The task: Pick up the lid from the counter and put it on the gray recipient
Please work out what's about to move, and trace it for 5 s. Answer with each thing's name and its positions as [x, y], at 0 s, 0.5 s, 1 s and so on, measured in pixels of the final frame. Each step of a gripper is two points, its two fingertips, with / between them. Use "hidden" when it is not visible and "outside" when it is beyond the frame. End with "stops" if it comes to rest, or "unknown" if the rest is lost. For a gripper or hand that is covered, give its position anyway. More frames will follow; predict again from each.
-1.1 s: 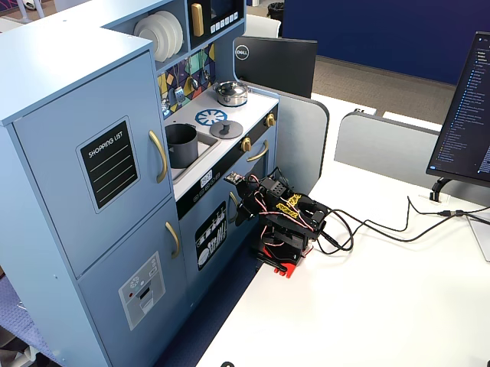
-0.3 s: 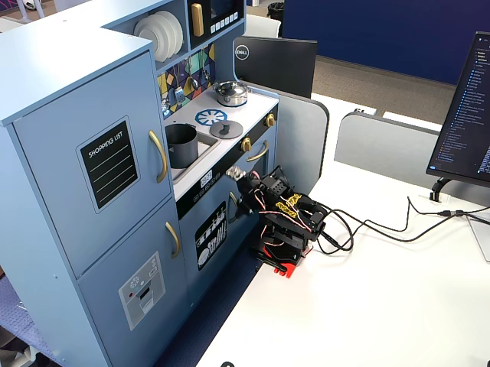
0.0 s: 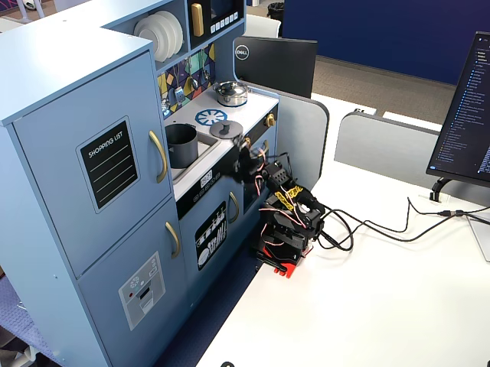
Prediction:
gray lid with knob: [226, 129] [226, 129] [226, 129] [226, 129] [227, 129] [226, 120] [215, 110] [197, 118] [180, 127] [180, 129] [180, 131]
black robot gripper: [220, 174]/[227, 170] [226, 131]/[239, 127] [220, 126]/[235, 123] [216, 123]/[232, 120] [218, 122]/[229, 119] [218, 111]/[224, 109] [205, 100]/[211, 98] [187, 110]/[192, 107] [168, 120]/[172, 115] [167, 123]/[171, 119] [166, 126]/[171, 122]

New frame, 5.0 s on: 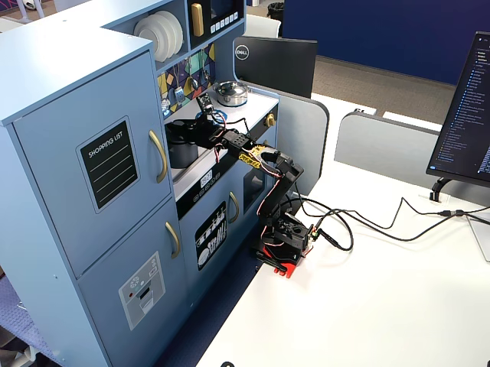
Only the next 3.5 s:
black robot gripper: [166, 126]/[171, 122] [165, 128]/[170, 123] [165, 132]/[173, 122] [172, 129]/[186, 117] [192, 135]/[203, 125] [220, 193]/[225, 188] [234, 223]/[236, 220] [235, 227]/[237, 225]

